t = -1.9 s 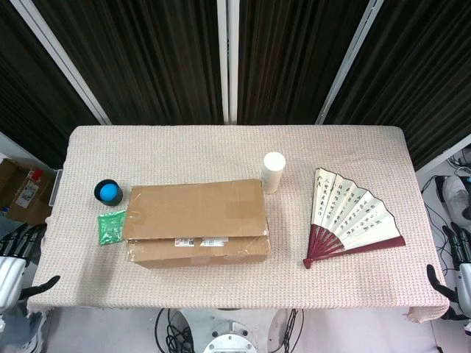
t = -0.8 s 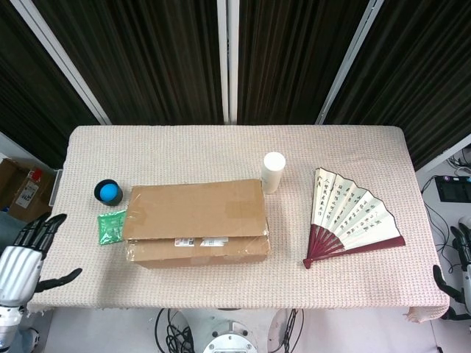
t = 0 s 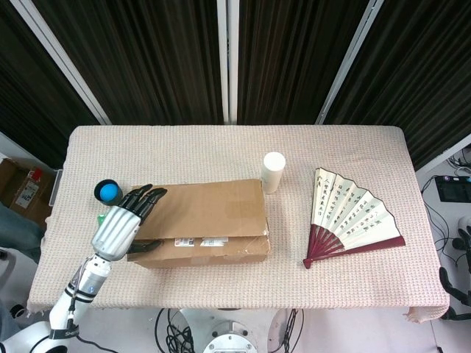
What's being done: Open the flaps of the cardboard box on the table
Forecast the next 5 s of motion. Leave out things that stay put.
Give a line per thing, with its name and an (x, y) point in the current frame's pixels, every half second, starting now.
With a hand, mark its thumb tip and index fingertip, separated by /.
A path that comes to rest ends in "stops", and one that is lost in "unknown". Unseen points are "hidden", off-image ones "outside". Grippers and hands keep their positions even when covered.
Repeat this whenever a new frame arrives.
brown cardboard box: (197, 224) (198, 223) (198, 210) (199, 221) (199, 223) stops
left robot hand: (162, 241)/(166, 190) (162, 210)/(169, 153) (170, 143)/(169, 85) (107, 192)/(99, 134) (38, 253)/(19, 201) (23, 278)/(0, 228) (24, 284)/(0, 232) (25, 282)/(2, 230) (24, 280)/(2, 227) (30, 277)/(7, 223) (37, 274)/(17, 219)
right robot hand: (442, 268)/(459, 229) (438, 267)/(455, 229) (448, 268)/(468, 229) (405, 252)/(413, 211) (314, 233)/(302, 191) (239, 207)/(220, 173) (215, 202)/(194, 182) (221, 213)/(195, 191) (223, 215)/(197, 193) (231, 202)/(215, 193) (240, 223)/(223, 224)

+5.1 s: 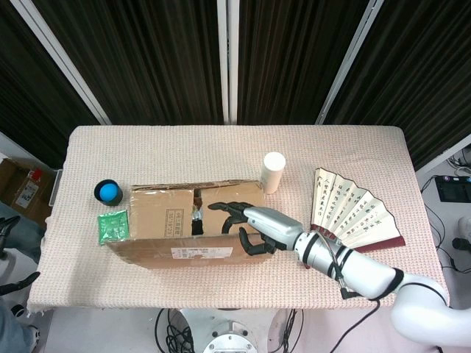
brown cardboard box: (196, 224) (198, 234) (198, 231) (198, 231) (199, 232) (205, 231) (210, 231) stops
left robot hand: (39, 274)/(19, 218) (42, 275)/(24, 218) (38, 276)/(18, 219) (32, 277)/(10, 221) (29, 277)/(6, 221) (33, 276)/(11, 220) (39, 274)/(20, 218) (46, 272)/(29, 216) (52, 260)/(35, 201) (136, 232)/(144, 182) (196, 239)/(203, 204)
right robot hand: (241, 229)/(224, 232) (248, 257)/(228, 259) (238, 249)/(215, 238) (221, 245)/(201, 233) (215, 246)/(197, 231) (223, 238)/(208, 224) (243, 223)/(227, 210) (303, 213)/(287, 200) (333, 191)/(309, 172) (379, 191)/(354, 150) (422, 205)/(396, 162)

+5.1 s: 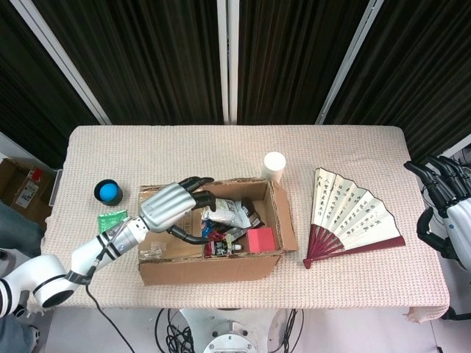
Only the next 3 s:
brown cardboard box: (213, 232) (213, 232) (213, 232) (210, 231) (208, 230) (199, 230) (202, 230)
left robot hand: (208, 240)/(214, 208) (205, 250)/(208, 221) (205, 256)/(206, 225) (198, 253)/(196, 223) (166, 240)/(160, 210) (111, 230)/(99, 206) (67, 243)/(48, 202)
right robot hand: (431, 208)/(405, 165) (423, 206)/(398, 164) (420, 204)/(395, 163) (416, 203)/(390, 163) (407, 201)/(381, 161) (401, 203)/(374, 163) (419, 228)/(405, 189)

